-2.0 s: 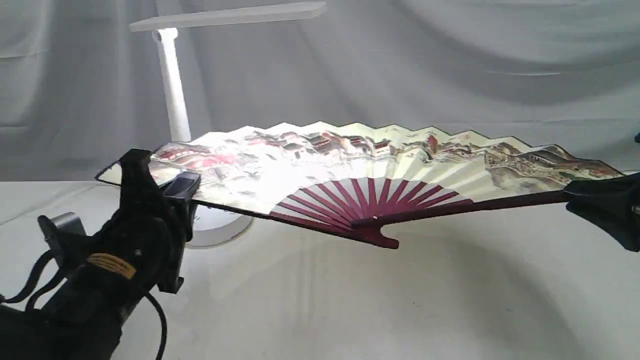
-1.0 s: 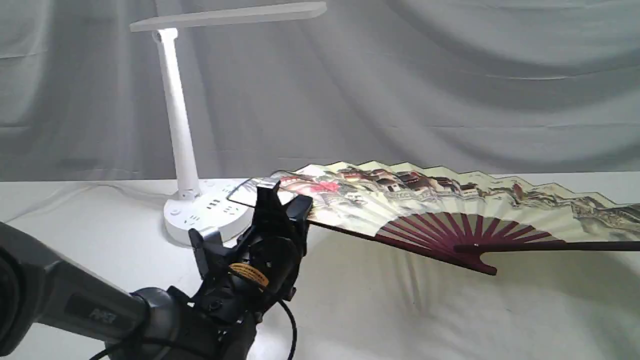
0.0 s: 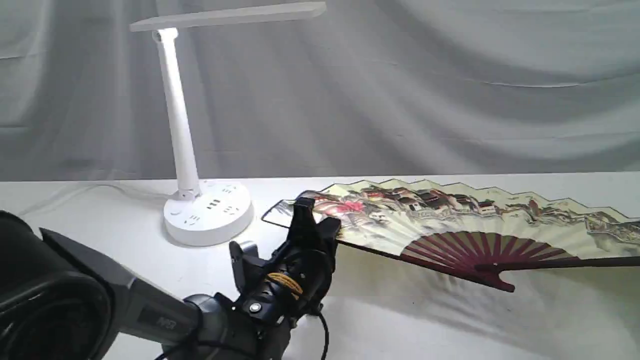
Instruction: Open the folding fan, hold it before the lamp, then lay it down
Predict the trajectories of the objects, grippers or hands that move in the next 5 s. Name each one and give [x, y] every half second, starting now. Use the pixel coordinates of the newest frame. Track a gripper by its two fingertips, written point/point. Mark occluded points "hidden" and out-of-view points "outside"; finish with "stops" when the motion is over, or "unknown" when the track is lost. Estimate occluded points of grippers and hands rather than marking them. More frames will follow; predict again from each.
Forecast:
painted folding fan: [476, 227] [481, 227] [506, 260] [502, 259] stops
robot's left gripper: [333, 225]/[333, 224] [339, 223]/[339, 220] [315, 225]/[310, 195] [328, 206]/[327, 177] [330, 199]/[341, 171] [298, 202]/[304, 194] [229, 222]/[229, 222] [216, 259]/[217, 259] [72, 241]/[72, 241] [8, 270]/[8, 270] [9, 266]/[9, 266]
robot's right gripper: outside outside outside outside outside outside outside [575, 265]/[606, 275] [581, 287]/[613, 289] [597, 286]/[619, 286] [633, 278]/[633, 278]

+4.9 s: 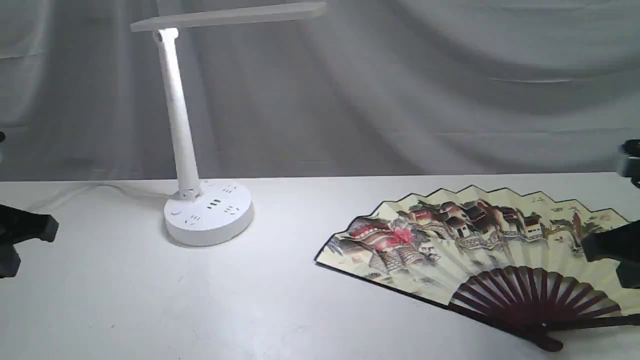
robot's left gripper: [9, 266]/[9, 266] [38, 263]/[38, 263] [27, 236]/[27, 236] outside/[0, 205] outside outside outside outside outside outside outside
robot's right gripper: [626, 281]/[626, 281] [625, 276]/[625, 276] [600, 275]/[600, 275] [604, 271]/[604, 271] outside outside outside outside outside outside outside

